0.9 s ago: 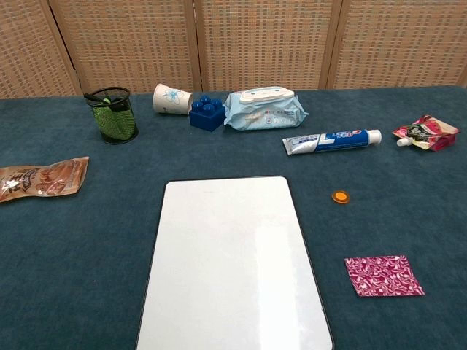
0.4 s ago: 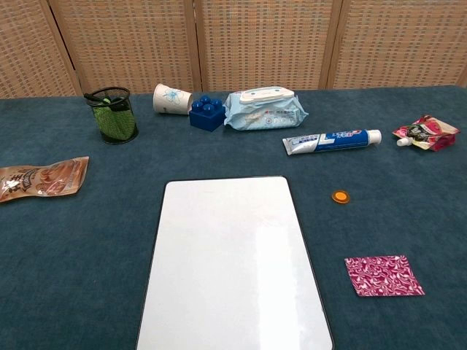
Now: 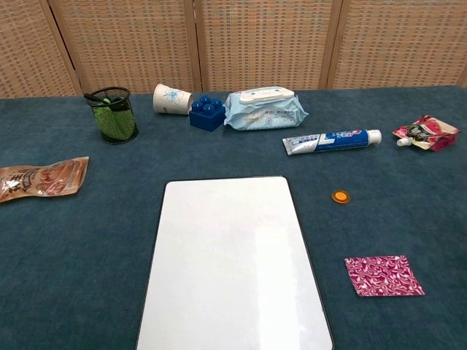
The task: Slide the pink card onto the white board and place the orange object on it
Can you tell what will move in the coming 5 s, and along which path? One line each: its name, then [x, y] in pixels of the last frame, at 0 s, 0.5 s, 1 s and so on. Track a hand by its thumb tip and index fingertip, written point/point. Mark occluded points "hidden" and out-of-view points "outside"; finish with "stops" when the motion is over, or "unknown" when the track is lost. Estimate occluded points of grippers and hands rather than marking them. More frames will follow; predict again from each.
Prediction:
pink patterned card: [384, 276] [384, 276] [384, 276] [381, 279] [345, 250] [259, 231] [226, 242] [223, 246] stops
five-fingered robot hand: outside [439, 289]/[379, 223] [414, 304]/[362, 241] [403, 301]/[366, 255] [365, 267]/[341, 231] [278, 247]/[256, 213] [270, 225]/[232, 162] [322, 200]/[298, 160] [348, 199]/[332, 175] [347, 206]/[332, 184] [346, 208]/[335, 190]

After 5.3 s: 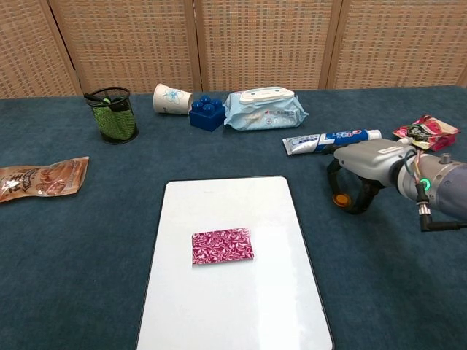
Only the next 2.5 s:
round orange magnet: [341, 200] [297, 202] [251, 217] [230, 239] [227, 250] [227, 250]
five-fingered robot hand: [346, 209]/[336, 193] [303, 212]/[291, 195] [258, 227]/[244, 210] [239, 250]/[215, 218] [247, 244]/[206, 187] [258, 217]/[216, 152]

